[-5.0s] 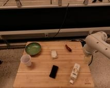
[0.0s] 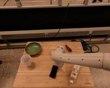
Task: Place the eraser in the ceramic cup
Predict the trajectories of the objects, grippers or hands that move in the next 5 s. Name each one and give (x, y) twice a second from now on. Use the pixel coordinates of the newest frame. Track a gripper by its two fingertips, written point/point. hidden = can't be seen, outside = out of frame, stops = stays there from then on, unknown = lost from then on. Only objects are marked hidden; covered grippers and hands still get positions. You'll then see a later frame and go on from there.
robot's right gripper: (64, 72)/(54, 64) (63, 71)/(53, 65) (63, 71)/(52, 66) (62, 71)/(51, 66) (62, 71)/(51, 67) (62, 72)/(51, 68) (62, 72)/(51, 69) (62, 73)/(50, 69) (62, 73)/(50, 70) (61, 73)/(50, 70) (62, 73)/(50, 71)

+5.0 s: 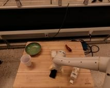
robot's right gripper: (62, 73)/(50, 71) (62, 74)/(50, 71) (61, 73)/(50, 71) (61, 74)/(50, 72) (59, 73)/(53, 72) (56, 73)/(55, 73) (56, 73)/(56, 73) (57, 73)/(56, 73) (57, 73)/(57, 73) (57, 73)/(57, 72) (57, 71)/(57, 71)

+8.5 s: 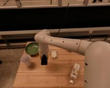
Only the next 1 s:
black eraser: (44, 59) (37, 57) (32, 55)
robot's right gripper: (44, 60)/(43, 60) (37, 58)/(36, 58) (31, 57)/(30, 57)

